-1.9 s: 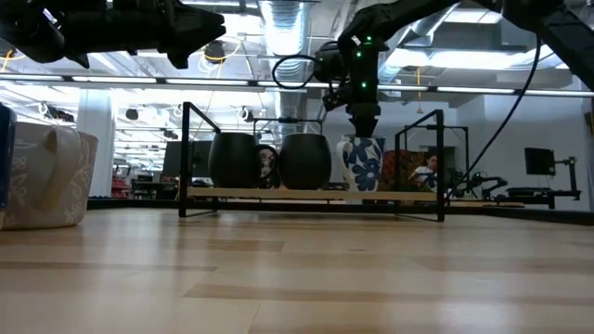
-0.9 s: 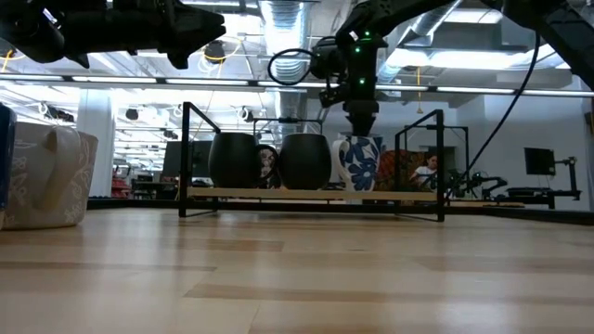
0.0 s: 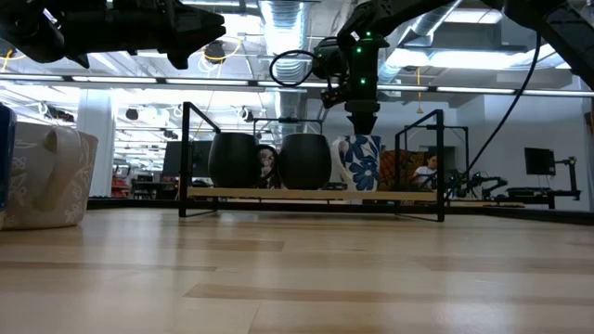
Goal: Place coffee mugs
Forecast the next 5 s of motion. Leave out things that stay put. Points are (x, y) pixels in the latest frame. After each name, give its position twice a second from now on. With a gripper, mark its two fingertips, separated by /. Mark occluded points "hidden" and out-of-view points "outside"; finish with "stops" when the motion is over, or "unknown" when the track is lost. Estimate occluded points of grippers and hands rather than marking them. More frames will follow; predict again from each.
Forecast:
robot's left gripper: (226, 27)/(224, 19) (226, 27)/(224, 19) (226, 32)/(225, 24) (226, 33)/(225, 26) (226, 28)/(223, 20) (226, 32)/(223, 24) (226, 32)/(223, 24) (214, 58)/(206, 52) (111, 83)/(89, 74) (111, 140)/(86, 144) (83, 167)/(61, 169)
robot's right gripper: (361, 150)/(361, 148) (368, 149)/(368, 147) (370, 118)/(371, 118) (368, 62)/(366, 70) (370, 17)/(364, 28) (372, 12)/(367, 23) stops

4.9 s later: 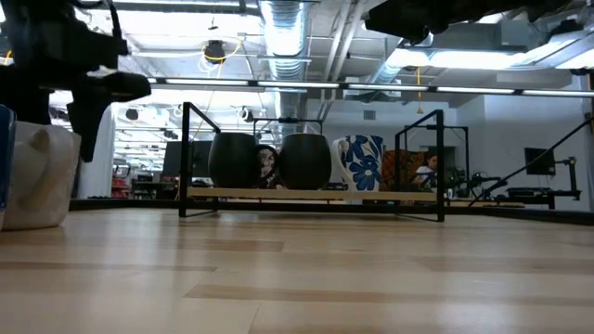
beige patterned mug: (28, 175) (136, 124) (243, 73) (245, 115) (244, 132) (246, 142) (244, 145) (233, 157) (241, 158) stops
robot's left gripper: (88, 161)/(61, 164) (124, 119)/(123, 119) (265, 63)/(265, 63) (252, 116)/(252, 116) (253, 129)/(253, 129) (250, 135)/(250, 135) (250, 137)/(249, 137) (241, 152)/(240, 152) (249, 152)/(248, 152) (251, 150)/(245, 152) (256, 144)/(246, 147)

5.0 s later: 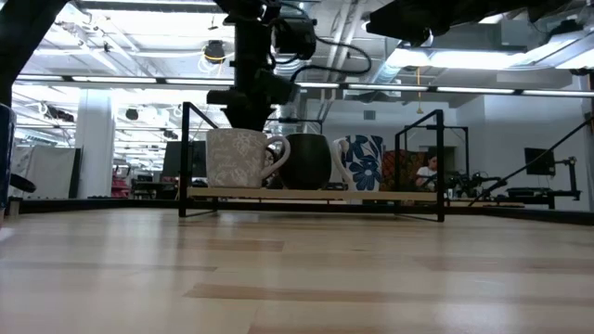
robot's left gripper: (256, 144)/(246, 147) (272, 90)/(267, 93) (262, 118)/(262, 118) (248, 140)/(248, 140) (244, 152)/(244, 152) (241, 152)/(241, 152) (267, 109)/(267, 109) (301, 54)/(301, 54) (264, 41)/(264, 41) (263, 32)/(263, 32) (263, 32)/(263, 32)
robot's right gripper: (372, 18)/(368, 28) (372, 18)/(368, 28) (372, 19)/(368, 29) (373, 18)/(368, 28) (373, 19)/(368, 29) (373, 19)/(368, 29) (373, 19)/(368, 29) (374, 22)/(369, 33) (372, 14)/(367, 25) (520, 8)/(511, 36) outside

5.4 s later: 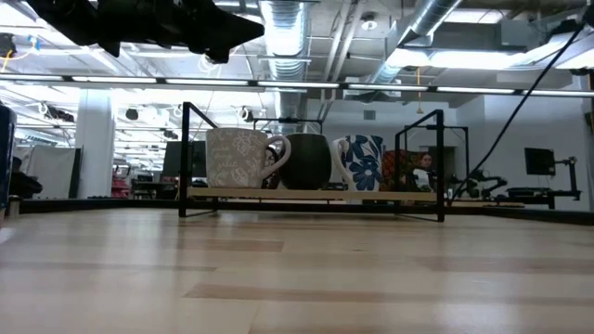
yellow mug: hidden hidden hidden (522, 71) (425, 85) (354, 138) (332, 153) (327, 155) (322, 159) (326, 159) (329, 160)
robot's left gripper: (264, 27)/(264, 27) (264, 30)/(264, 30) (264, 31)/(264, 31) (264, 31)/(264, 31) (263, 40)/(263, 40) (263, 42)/(263, 42) (263, 44)/(263, 44) stops
robot's right gripper: outside outside outside outside (413, 73)/(414, 74) (362, 124)/(363, 124) (344, 140)/(347, 140) (342, 141)/(346, 142) (335, 137)/(348, 141) (334, 114)/(345, 119) (368, 104)/(376, 107)

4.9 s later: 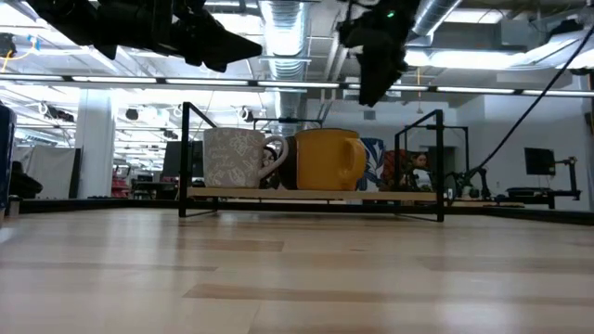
blue mug with tan base: (0, 167) (0, 167) (0, 167) (0, 167) (0, 167) (0, 167) (0, 167) (0, 167) (37, 165) (98, 161) (159, 157)
robot's left gripper: (262, 47)/(262, 47) (262, 46)/(262, 46) (263, 46)/(263, 46) (263, 46)/(263, 46) (259, 40)/(259, 40) (255, 6)/(251, 3) outside (126, 32)/(58, 25) (56, 120)/outside (42, 168)/outside (168, 166)/(166, 167)
robot's right gripper: (362, 105)/(370, 108) (369, 130)/(375, 131) (364, 156)/(365, 155) (352, 150)/(353, 150) (367, 100)/(368, 101) (373, 13)/(372, 16) (373, 19)/(373, 22) (373, 22)/(373, 25) (374, 26)/(374, 29) stops

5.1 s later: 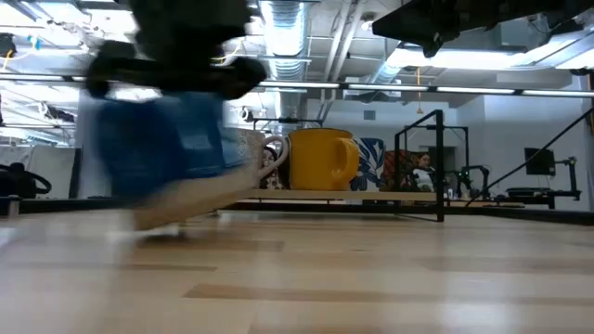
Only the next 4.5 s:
blue mug with tan base: (171, 156) (290, 168) (337, 176) (354, 179) (365, 183) (376, 187) stops
robot's left gripper: (226, 153)/(225, 153) (318, 154)/(318, 155) (357, 140)/(355, 143) (370, 140)/(366, 148) (367, 131)/(363, 146) (308, 49)/(304, 43) outside stops
robot's right gripper: (374, 27)/(374, 30) (376, 23)/(375, 26) (391, 13)/(390, 16) (393, 15)/(392, 18) (392, 15)/(392, 19) (393, 36)/(392, 39) (390, 62)/(388, 69) (426, 95)/(424, 116) (415, 164)/(422, 172) (404, 171)/(412, 175)

